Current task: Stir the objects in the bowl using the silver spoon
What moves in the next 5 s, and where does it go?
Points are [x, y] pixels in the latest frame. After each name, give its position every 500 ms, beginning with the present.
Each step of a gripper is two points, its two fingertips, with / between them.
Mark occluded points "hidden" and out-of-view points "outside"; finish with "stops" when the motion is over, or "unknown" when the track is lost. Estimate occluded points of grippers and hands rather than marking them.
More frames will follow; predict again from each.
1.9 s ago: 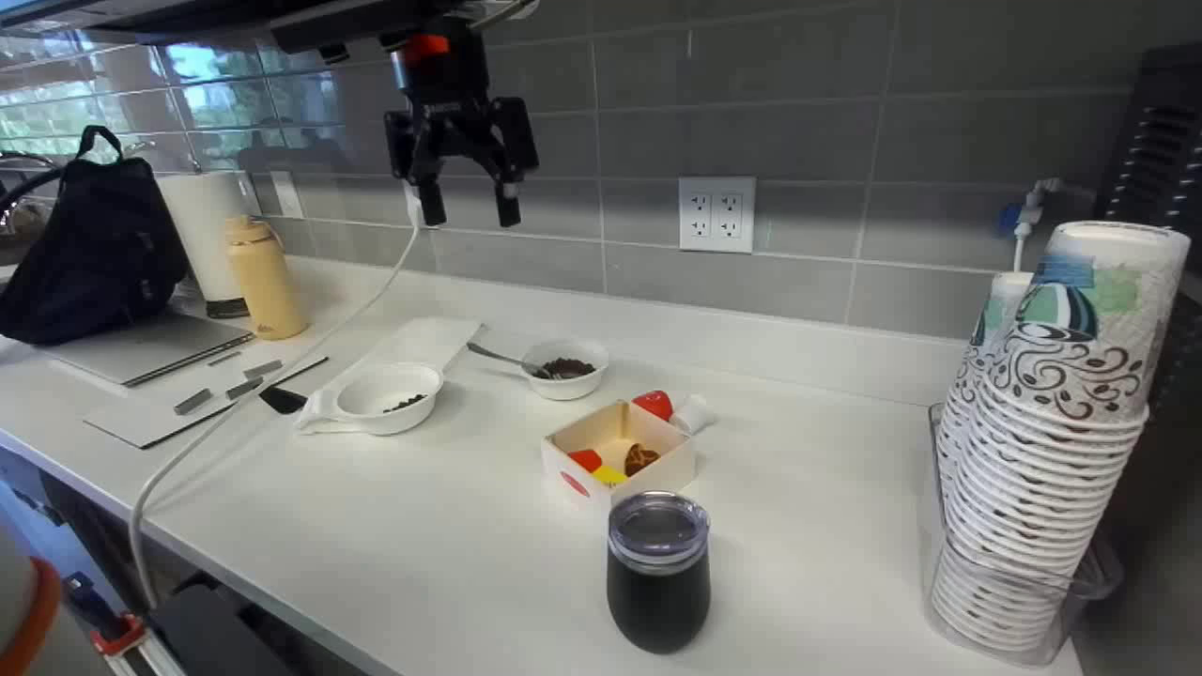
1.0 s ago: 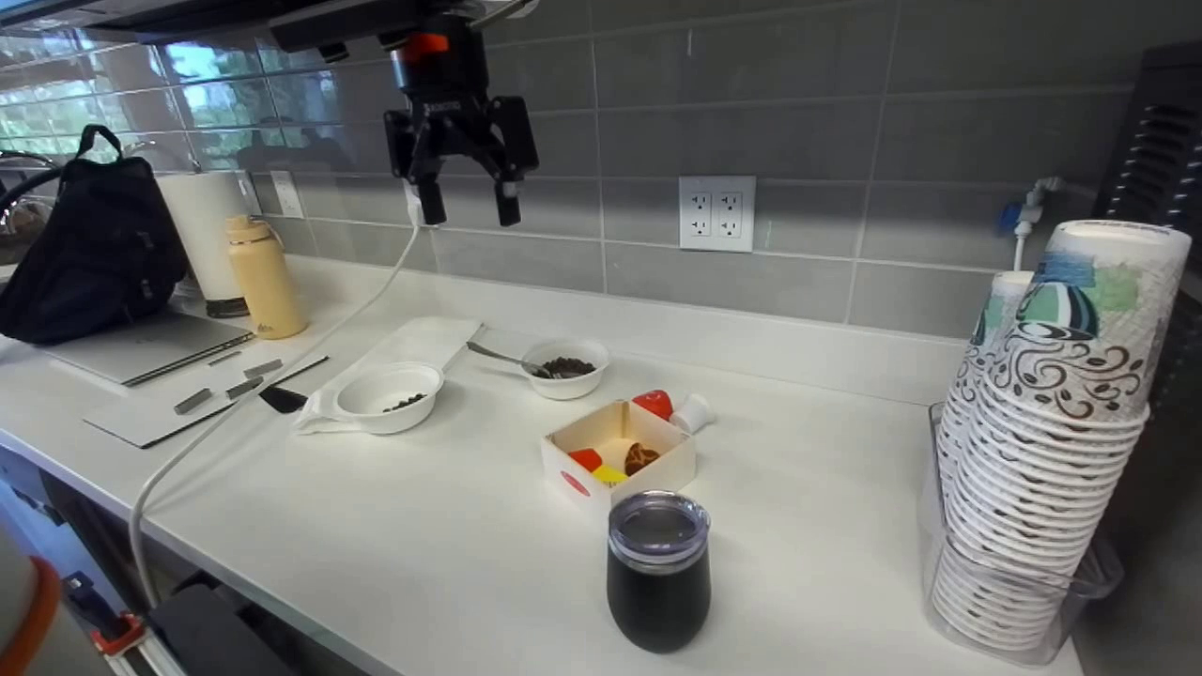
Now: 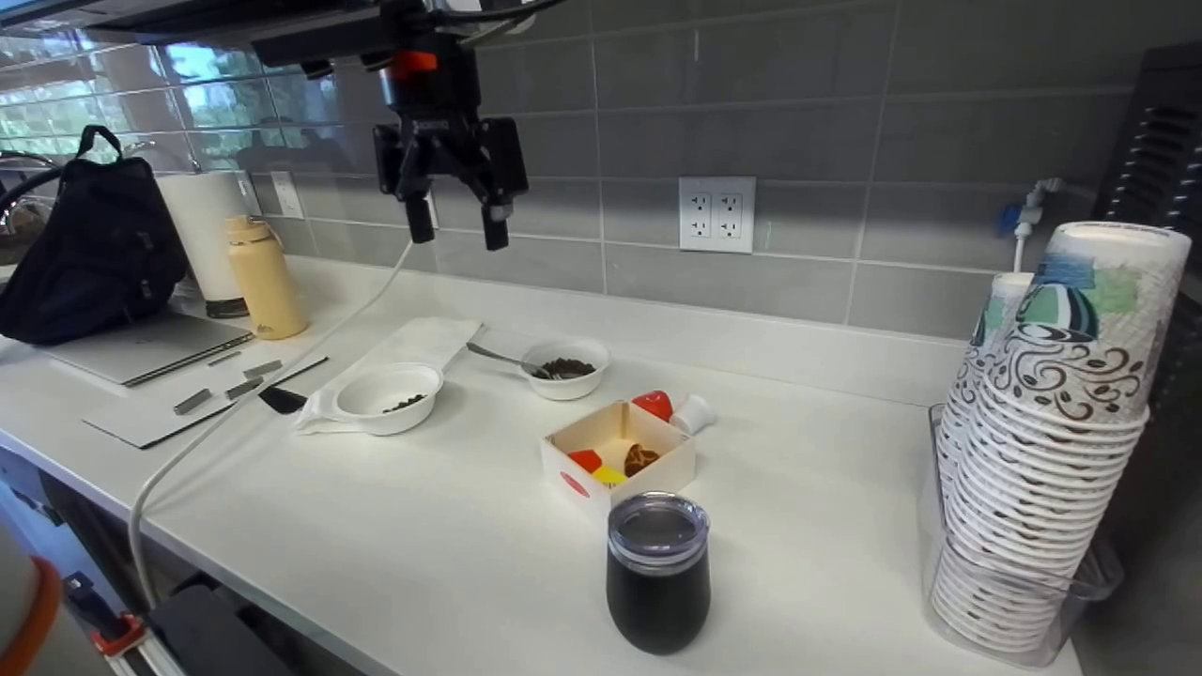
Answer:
gripper: [500, 249]/[431, 244] [460, 315]/[404, 295] [463, 338]/[440, 310] [457, 361]/[461, 324] [448, 360]/[463, 317] [451, 358]/[467, 315] [454, 345]/[471, 296] [449, 352]/[465, 303] [469, 370]/[484, 322] [479, 384]/[492, 338] [495, 370]/[499, 351]

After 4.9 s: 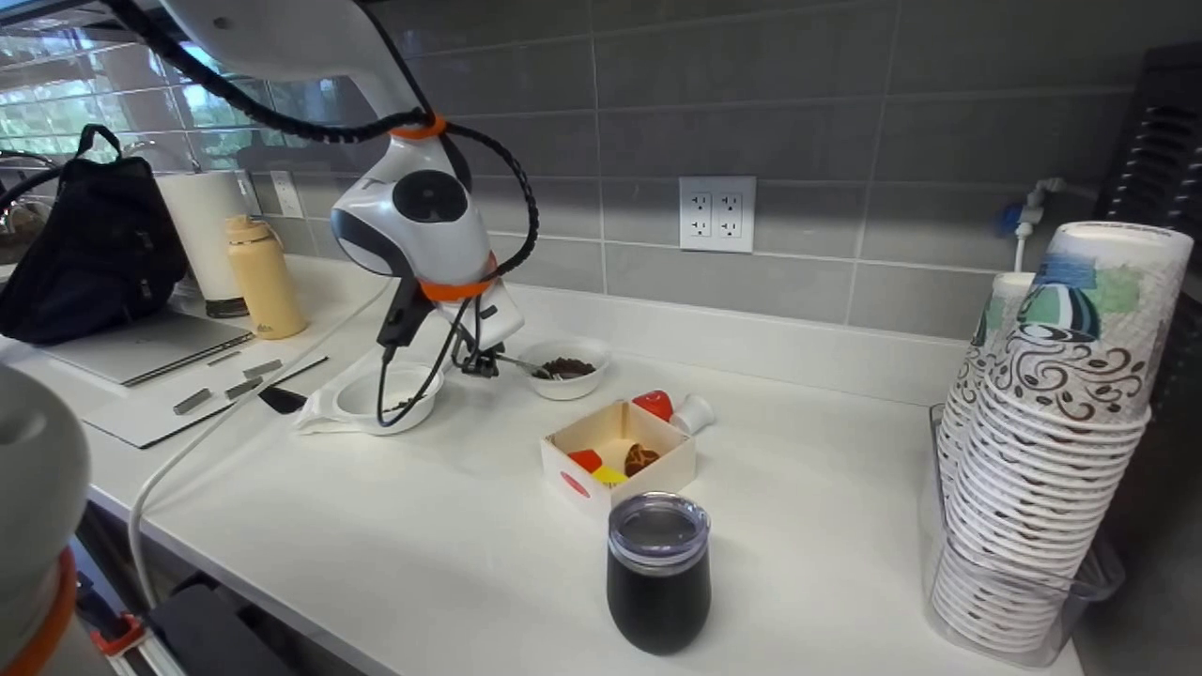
silver spoon: [520, 362] [532, 362] [537, 349] [538, 345] [548, 348] [554, 350] hidden hidden hidden [571, 358] [565, 355]
white bowl of dark beans: [563, 368] [563, 368] [563, 368] [563, 368] [567, 368] [569, 368] [569, 368] [572, 369] [583, 372] stops
gripper: [493, 373]/[498, 351] [500, 360]/[501, 358] [496, 351]/[497, 349] [490, 331]/[491, 329] [501, 336]/[502, 334] [509, 334]/[510, 332] [498, 326]/[499, 324] [495, 331]/[496, 329] [512, 334]/[513, 332] [527, 340]/[528, 338] [509, 322]/[510, 320]

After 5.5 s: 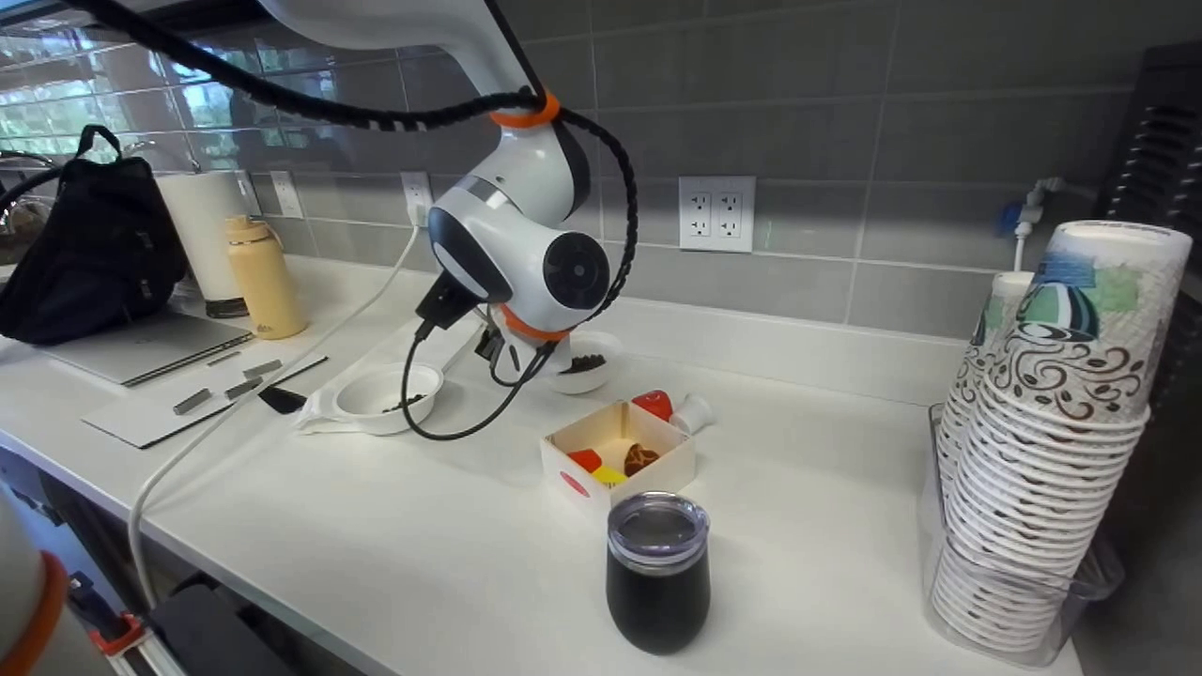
gripper: [492, 330]/[493, 328] [515, 339]/[516, 337] [530, 344]/[531, 342] [525, 330]/[526, 328] [512, 329]/[513, 327] [510, 331]/[511, 329] [523, 333]/[524, 331] [535, 342]/[536, 340] [528, 336]/[529, 334] [510, 340]/[511, 338] [525, 350]/[526, 348]

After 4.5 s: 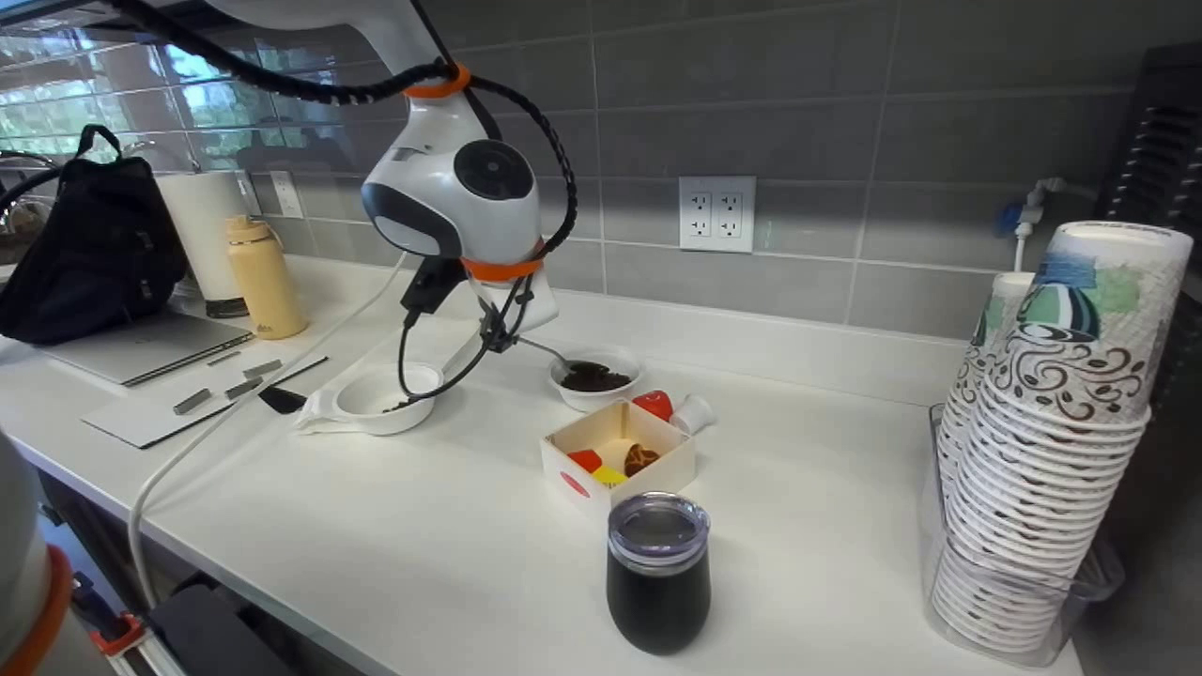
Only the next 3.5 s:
gripper: [511, 341]/[511, 339] [525, 352]/[525, 350] [524, 365]/[525, 359] [520, 374]/[532, 341] [520, 371]/[535, 323] [493, 367]/[506, 317] [460, 394]/[463, 341] [456, 384]/[447, 338]

